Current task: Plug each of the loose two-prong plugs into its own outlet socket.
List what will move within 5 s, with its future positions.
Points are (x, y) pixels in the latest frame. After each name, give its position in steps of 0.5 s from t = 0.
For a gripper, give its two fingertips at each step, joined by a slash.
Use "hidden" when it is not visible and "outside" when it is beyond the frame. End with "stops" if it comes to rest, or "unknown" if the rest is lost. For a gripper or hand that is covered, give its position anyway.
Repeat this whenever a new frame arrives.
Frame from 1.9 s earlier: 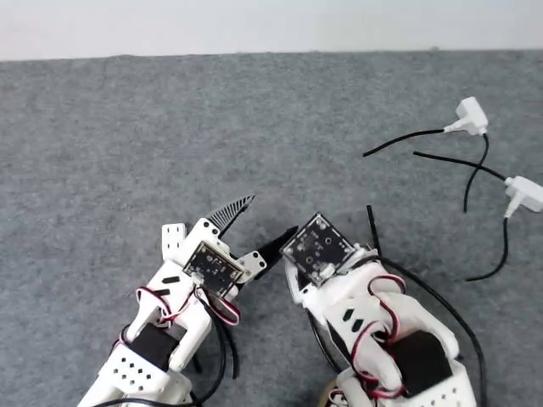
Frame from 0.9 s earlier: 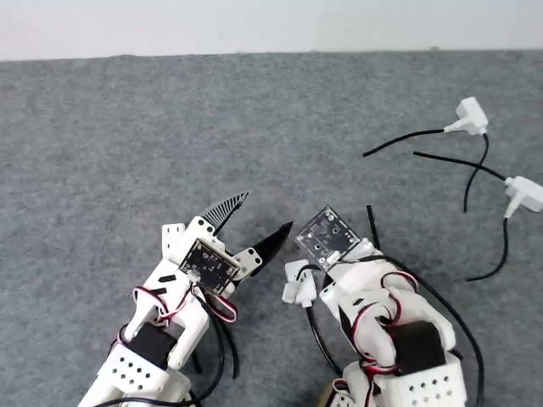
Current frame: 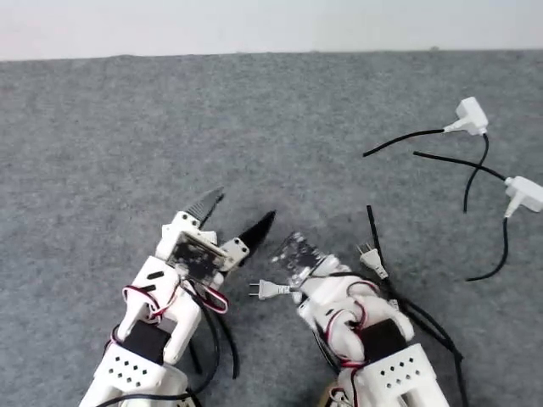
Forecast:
white two-prong plug with black cord: (272, 290) (272, 290) (272, 290) (270, 290) (269, 290) hidden hidden hidden (264, 298) hidden hidden
left gripper: (224, 188)/(276, 210) (128, 166)/(182, 163) (38, 148)/(95, 125) (41, 152)/(96, 130) (42, 156)/(98, 134) (42, 156)/(98, 134) (42, 156)/(98, 134) (42, 156)/(97, 134) (42, 155)/(97, 134) (42, 156)/(98, 134) (46, 156)/(101, 135)
right gripper: (293, 293)/(300, 285) (287, 299)/(302, 281) (280, 304)/(302, 278) (278, 305)/(298, 278) (275, 308)/(295, 279) (273, 313)/(293, 283) (271, 317)/(291, 287) (275, 310)/(288, 291) (278, 304)/(285, 295) (276, 306)/(281, 298) (273, 308)/(279, 301)

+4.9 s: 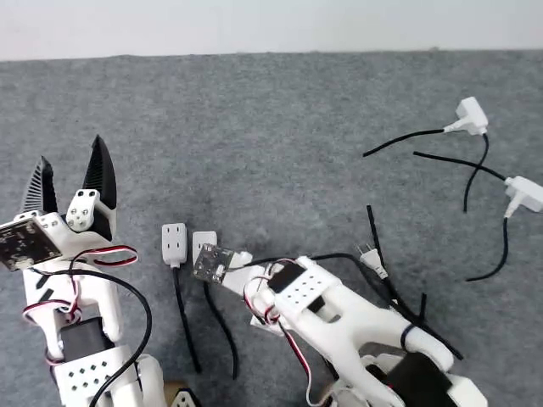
white two-prong plug with black cord: hidden hidden (264, 298) hidden hidden hidden hidden hidden hidden hidden (322, 242)
left gripper: (42, 156)/(98, 134) (61, 155)/(117, 138) (95, 156)/(151, 147) (152, 160)/(205, 165) (177, 166)/(228, 179) (182, 169)/(233, 184) (182, 170)/(233, 185) (186, 172)/(237, 188) (182, 173)/(234, 186) (173, 172)/(225, 181) (163, 171)/(216, 176)
right gripper: (273, 309)/(278, 301) (275, 306)/(280, 298) (272, 293)/(277, 285) (260, 261)/(266, 254) (255, 249)/(260, 241) (251, 241)/(256, 233) (246, 232)/(251, 224) (242, 230)/(247, 222) (259, 234)/(265, 228) (290, 239)/(297, 234) (321, 243)/(329, 241)

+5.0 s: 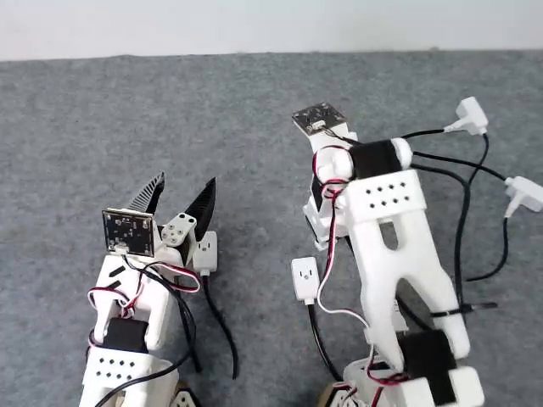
white two-prong plug with black cord: (322, 242) (322, 249) (320, 252) (314, 257) (305, 263) (300, 266) (305, 266) stops
right gripper: (321, 243)/(329, 241) (320, 250)/(328, 247) (318, 252)/(326, 249) (311, 258)/(320, 256) (302, 264)/(311, 262) (297, 266)/(306, 264) (302, 267)/(311, 265) stops

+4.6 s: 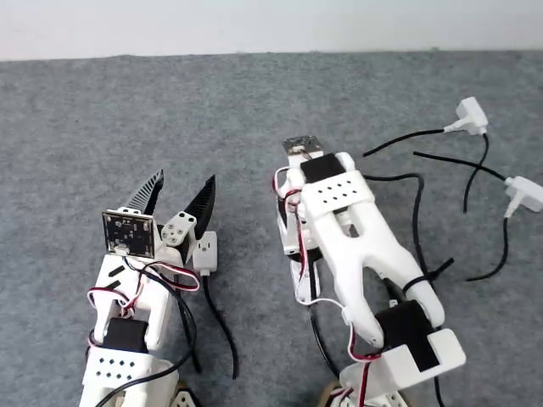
white outlet socket with black cord: (305, 280) (307, 280) (307, 281) (306, 282) (306, 282) (306, 282) (306, 282) (309, 284) (313, 286) (319, 284) hidden
left gripper: (162, 170)/(215, 175) (164, 169)/(217, 175) (165, 169)/(218, 175) (165, 169)/(218, 175) (165, 169)/(218, 175) (165, 168)/(218, 175) (165, 168)/(218, 175) (172, 170)/(221, 178) (178, 171)/(224, 180) stops
right gripper: (300, 269)/(309, 267) (303, 271)/(311, 269) (304, 274)/(312, 272) (303, 276)/(312, 274) (303, 278)/(311, 276) (303, 282)/(311, 280) (303, 283)/(311, 281) (307, 289)/(316, 287) (312, 294)/(321, 292) (331, 284)/(340, 283) (393, 248)/(401, 249)

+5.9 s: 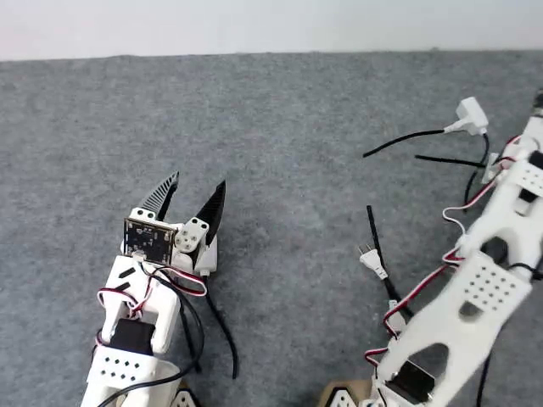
joined white plug and socket with black cords: (525, 194) (534, 188) stops
left gripper: (179, 171)/(226, 180) (179, 172)/(226, 180) (180, 173)/(226, 181) (164, 188)/(213, 194) (149, 203)/(200, 207) (142, 209)/(195, 212) stops
right gripper: (504, 181)/(512, 187) (499, 173)/(513, 180) (490, 161)/(521, 176) (454, 199)/(486, 208) (417, 236)/(452, 240) (396, 254)/(432, 256) (387, 260)/(422, 260) (377, 266)/(413, 265) (374, 271)/(404, 270) (376, 275)/(397, 274) (377, 276)/(390, 275)

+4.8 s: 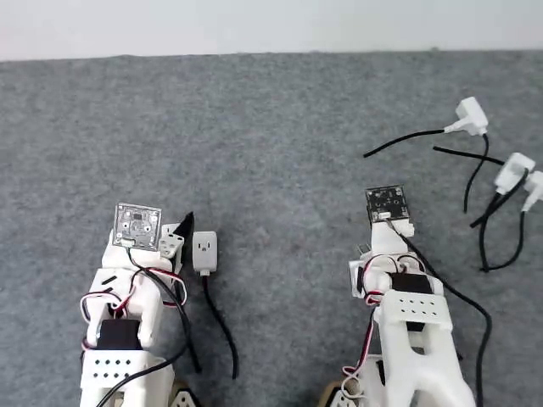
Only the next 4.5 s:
white two-prong plug with black cord: hidden hidden (350, 304) (345, 310) (343, 309) hidden hidden hidden (252, 252) (257, 251)
left gripper: (138, 209)/(193, 211) (138, 209)/(193, 211) (138, 209)/(193, 211) (138, 209)/(193, 211) (145, 209)/(198, 214) (166, 202)/(216, 216) (180, 206)/(227, 225) (192, 213)/(236, 234) (202, 219)/(243, 242) (203, 222)/(243, 244)
right gripper: (378, 278)/(392, 276) (376, 273)/(386, 273) (368, 265)/(376, 265) (359, 259)/(367, 259) (345, 256)/(353, 254) (279, 255)/(285, 249) (266, 253)/(272, 247) (267, 252)/(273, 245) (271, 251)/(276, 244) (280, 251)/(285, 244)

